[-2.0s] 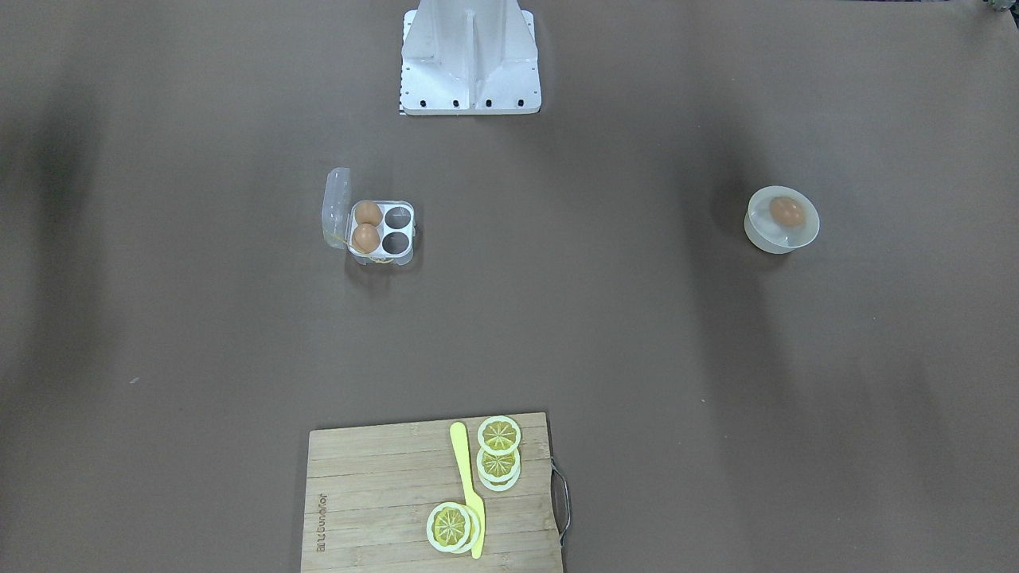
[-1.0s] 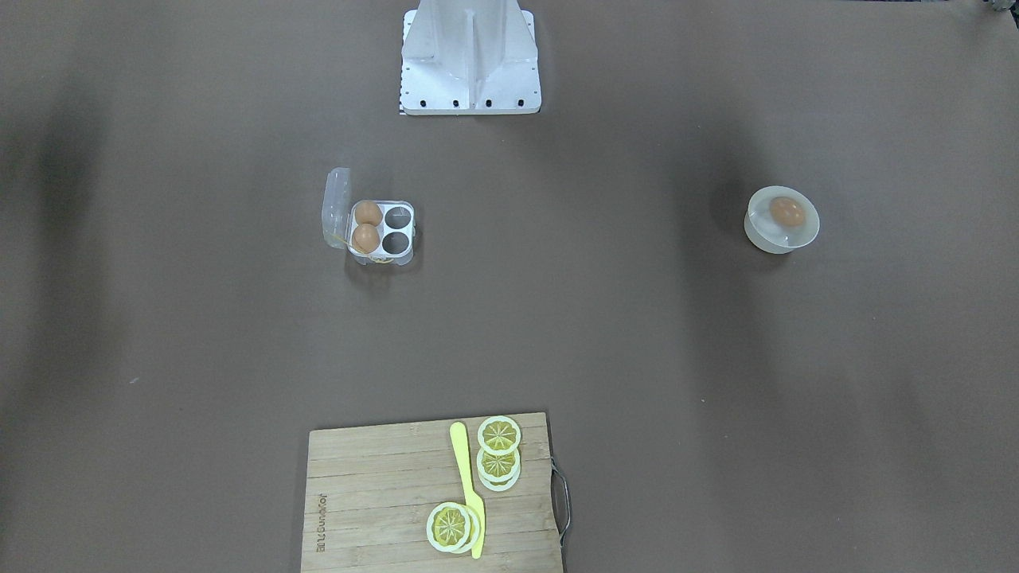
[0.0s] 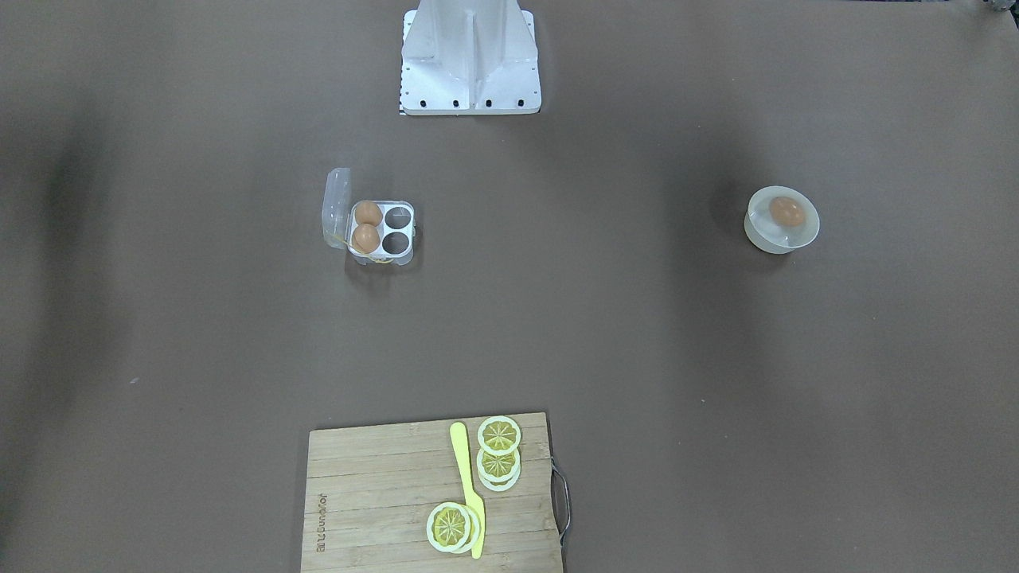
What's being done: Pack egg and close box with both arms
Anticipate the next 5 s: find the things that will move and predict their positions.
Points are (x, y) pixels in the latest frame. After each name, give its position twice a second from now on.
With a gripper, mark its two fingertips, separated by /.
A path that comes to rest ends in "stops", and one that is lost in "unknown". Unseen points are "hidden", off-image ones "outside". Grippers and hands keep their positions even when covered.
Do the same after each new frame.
robot's left gripper: outside outside (992, 238)/(940, 237) (872, 217)/(822, 221) (831, 200)/(786, 200) (817, 203)/(783, 203) (813, 212)/(779, 212) (807, 214)/(772, 213) (800, 216)/(766, 215) (798, 219)/(764, 219) (792, 217)/(758, 216)
robot's right gripper: outside outside (71, 269)/(0, 277) (109, 268)/(39, 273) stops

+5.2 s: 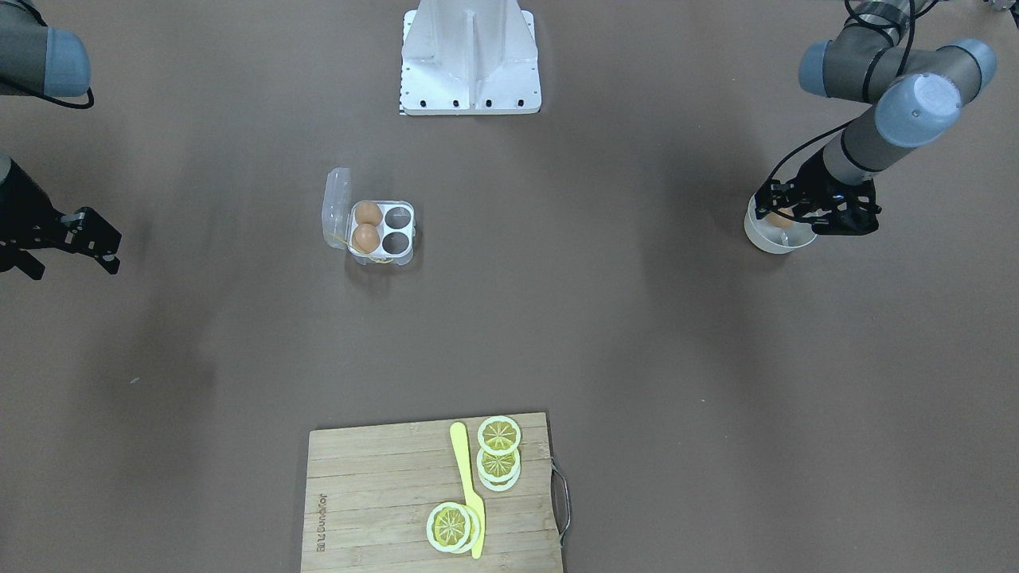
brown egg: (782, 215) (779, 216) (776, 218) (771, 213) (745, 222) (667, 221) (564, 211) (461, 201) (417, 199) (406, 201) (396, 203)
robot's left gripper: (790, 216)/(756, 215) (784, 216)/(759, 216) (783, 216)/(759, 215) (779, 212)/(754, 210) (764, 224)/(739, 214) (689, 239)/(665, 221) (553, 220)/(530, 197) (453, 212)/(434, 188) (399, 212)/(381, 187) stops

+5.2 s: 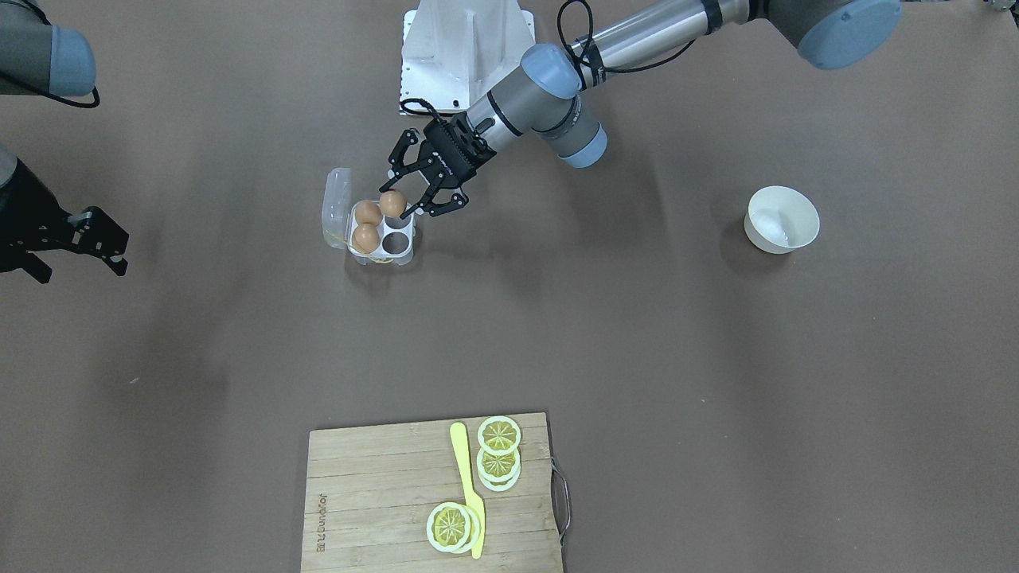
robot's left gripper: (399, 215)/(381, 192) (397, 214)/(379, 191) (396, 215)/(377, 191) (399, 217)/(376, 188) (396, 214)/(372, 182) (382, 196)/(365, 176) (385, 195)/(385, 195) (474, 213)/(474, 213) (600, 227)/(600, 227) (620, 228)/(620, 228) (708, 240)/(708, 240)
robot's right gripper: (122, 272)/(52, 278) (122, 272)/(52, 279) (122, 273)/(52, 279) (122, 273)/(52, 279) (122, 273)/(52, 279) (129, 272)/(59, 278) (196, 266)/(131, 271) (273, 229)/(214, 237) (346, 211)/(298, 218) (372, 206)/(329, 213) (296, 239)/(245, 243)

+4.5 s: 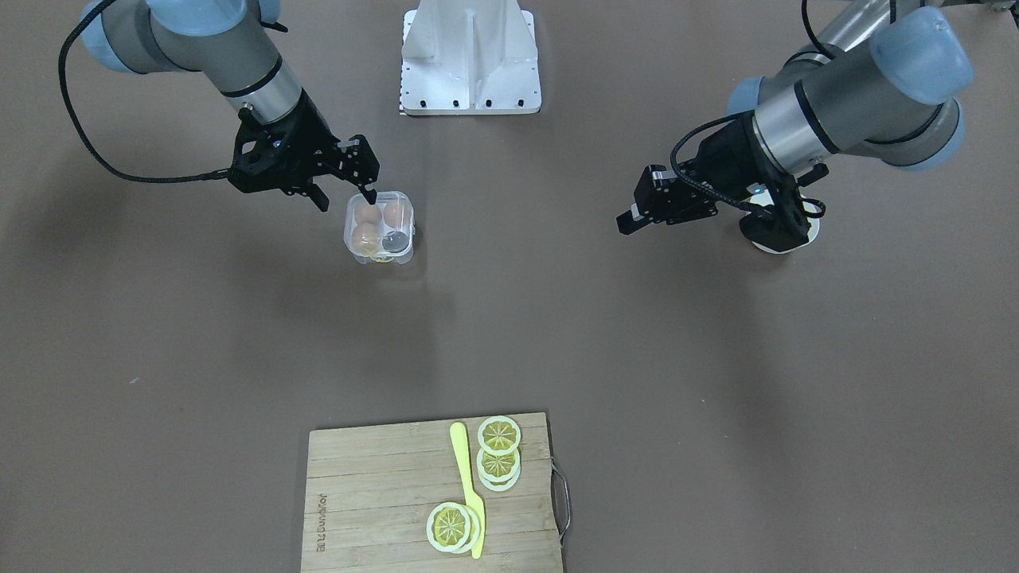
robot's left gripper: (620, 228)/(620, 228) (708, 240)/(708, 240) (846, 257)/(845, 257) (972, 264)/(955, 258) outside outside outside outside outside stops
robot's right gripper: (372, 206)/(329, 213) (296, 239)/(245, 243) (198, 267)/(130, 271) (89, 303)/(6, 309) outside outside outside outside outside stops

